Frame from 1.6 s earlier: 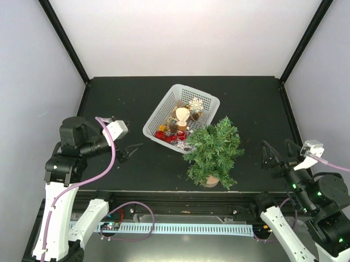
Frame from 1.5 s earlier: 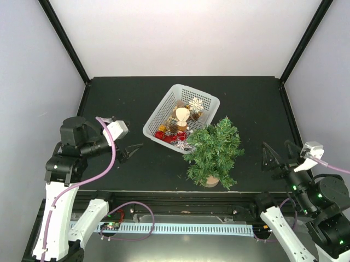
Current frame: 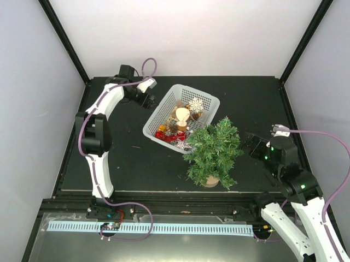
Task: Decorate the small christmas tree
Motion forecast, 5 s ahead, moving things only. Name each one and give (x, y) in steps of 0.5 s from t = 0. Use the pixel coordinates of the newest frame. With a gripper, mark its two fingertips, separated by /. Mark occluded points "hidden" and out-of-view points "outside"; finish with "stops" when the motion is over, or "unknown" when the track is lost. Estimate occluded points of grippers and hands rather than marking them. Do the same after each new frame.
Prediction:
white plastic basket of ornaments: (181, 118) (176, 118) (171, 117) (155, 115) (139, 114) stops
string of white ball lights: (189, 129) (186, 128) (183, 127) (169, 125) (155, 122) stops
left gripper: (150, 109)/(155, 103) (149, 111)/(153, 107) (148, 114)/(151, 111) (133, 116)/(135, 114) (123, 130)/(127, 126) (143, 159)/(151, 153) (159, 177)/(167, 170) (164, 195)/(171, 187) (181, 197)/(177, 186) (199, 192)/(186, 185) (210, 189)/(197, 180)
right gripper: (241, 146)/(248, 133) (239, 145)/(246, 131) (236, 143)/(243, 130) (237, 144)/(244, 130) (241, 149)/(249, 134) (244, 156)/(253, 142) (245, 157)/(253, 143) (246, 157)/(254, 144) (244, 159)/(253, 146) stops

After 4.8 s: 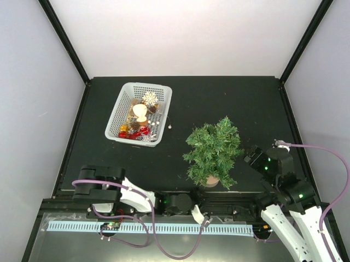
white plastic basket of ornaments: (139, 114) (139, 114) (139, 114) (139, 114) (139, 114) (139, 114) (139, 114) (139, 114) (139, 114) (141, 113) (147, 109)
small green christmas tree: (213, 153) (212, 146) (212, 140) (211, 131) (211, 117) (208, 101) stops
left gripper: (209, 192)/(196, 183) (212, 183)/(198, 174) (214, 173)/(201, 165) (214, 163)/(201, 154) (213, 149)/(200, 141) (210, 133)/(197, 126) (206, 136)/(193, 126) (195, 143)/(185, 132) (172, 144)/(168, 135) (182, 127)/(180, 122) (182, 122)/(181, 117)
right gripper: (244, 159)/(252, 146) (243, 158)/(251, 144) (243, 156)/(249, 142) (241, 154)/(248, 140) (240, 153)/(246, 140) (240, 153)/(246, 140) (240, 154)/(246, 140) (235, 152)/(241, 139) (230, 138)/(237, 128) (223, 130)/(228, 121) (221, 128)/(224, 120)

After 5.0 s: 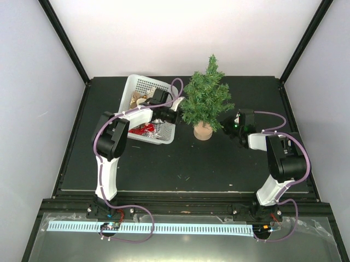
white plastic basket of ornaments: (148, 109) (142, 108) (136, 108) (131, 107) (123, 105) stops
small green christmas tree: (207, 101) (207, 101) (207, 101) (207, 101) (207, 101) (207, 101) (206, 102) (204, 106) (203, 111) stops
string of white ball lights: hidden hidden hidden (146, 116) (135, 117) hidden hidden hidden (136, 115) (136, 115) hidden
left gripper: (182, 121)/(180, 117) (174, 120)/(174, 116) (167, 120)/(168, 115) (159, 119)/(161, 115) (161, 124)/(163, 120) (181, 125)/(181, 122) (186, 125)/(185, 123) (187, 128)/(187, 125) (189, 132)/(188, 128) (180, 137)/(181, 133) (165, 133)/(167, 130)
right gripper: (220, 128)/(224, 120) (221, 128)/(224, 120) (221, 129)/(225, 120) (221, 129)/(225, 120) (221, 129)/(225, 121) (221, 129)/(225, 121) (219, 131)/(223, 122) (214, 135)/(217, 126) (209, 140)/(212, 131) (212, 139)/(215, 131) (219, 133)/(224, 124)

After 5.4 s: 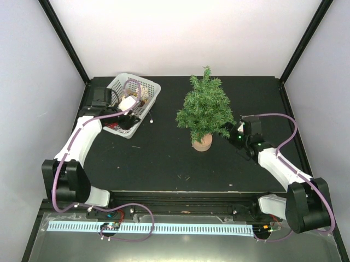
string of white ball lights: (138, 115) (138, 115) (138, 115) (138, 115) (138, 115) (138, 115) (138, 115) (138, 115) (139, 112) (138, 102) (125, 77)
left gripper: (136, 123)/(140, 119) (127, 118)/(131, 114) (128, 117)/(131, 113) (128, 117)/(131, 113) (128, 117)/(131, 113) (129, 117)/(133, 113) (131, 114)/(134, 111) (139, 112)/(141, 110) (142, 107)/(143, 105) (134, 86)/(135, 84) (118, 48)/(119, 46)
right gripper: (223, 134)/(227, 124) (222, 135)/(226, 125) (216, 138)/(219, 128) (212, 139)/(214, 129) (218, 136)/(221, 126) (234, 128)/(242, 118) (239, 123)/(250, 115) (238, 123)/(250, 115) (237, 123)/(249, 116) (242, 128)/(250, 118) (245, 137)/(249, 124)

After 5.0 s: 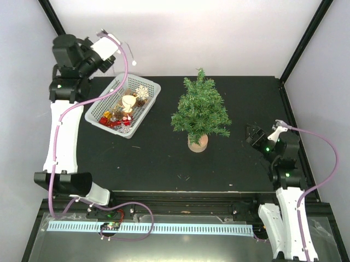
string of white ball lights: (124, 75) (107, 66) (95, 68) (83, 71) (86, 73) (92, 76) (91, 83) (90, 91) (89, 96) (94, 95) (105, 96)
left gripper: (116, 45)/(118, 43) (75, 4)/(77, 3) (43, 0)/(46, 0) (15, 0)/(18, 0) (22, 0)/(25, 0) (45, 2)/(48, 2) (46, 17)/(50, 18) (47, 31)/(52, 33) (49, 42)/(54, 44) (57, 40)/(61, 42) (62, 38)/(66, 39)
right gripper: (246, 138)/(249, 125) (244, 142)/(246, 128) (242, 135)/(244, 127) (240, 125)/(250, 112) (201, 98)/(208, 86) (126, 129)/(138, 126) (120, 129)/(131, 125) (114, 128)/(123, 124) (110, 124)/(118, 120) (114, 96)/(118, 94) (126, 74)/(128, 72)

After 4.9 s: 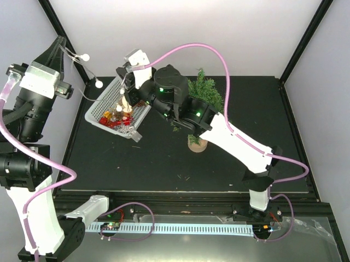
string of white ball lights: (102, 95) (128, 104) (154, 109) (176, 106) (181, 104) (178, 106) (196, 108) (203, 109) (201, 115) (199, 121) (192, 118)
left gripper: (60, 37)/(64, 38) (78, 45)/(82, 47) (100, 52)/(103, 55) (122, 57)/(124, 60) (131, 59)/(133, 62) (136, 63)/(137, 65) (157, 78)/(158, 80) (169, 91)/(169, 93) (167, 94)/(168, 96) (165, 97)/(166, 99) (151, 90)/(152, 92)
right gripper: (121, 73)/(123, 71) (162, 84)/(164, 82) (199, 96)/(202, 94) (222, 100)/(224, 98) (221, 101)/(223, 98) (211, 109)/(214, 106) (237, 98)/(239, 96) (247, 90)/(250, 88) (237, 99)/(240, 96) (228, 107)/(230, 105) (219, 112)/(221, 110)

